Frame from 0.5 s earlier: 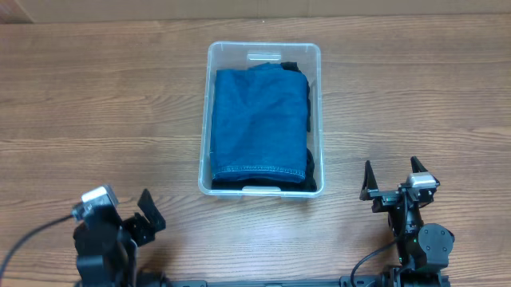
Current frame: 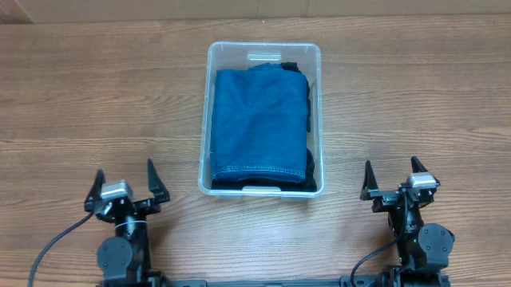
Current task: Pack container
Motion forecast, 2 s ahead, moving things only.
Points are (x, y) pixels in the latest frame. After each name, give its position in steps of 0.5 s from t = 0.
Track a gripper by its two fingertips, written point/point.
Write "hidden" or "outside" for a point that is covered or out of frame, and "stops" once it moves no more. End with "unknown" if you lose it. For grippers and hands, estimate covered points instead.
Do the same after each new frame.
robot's left gripper: (106, 172)/(151, 162) (116, 174)/(159, 167) stops

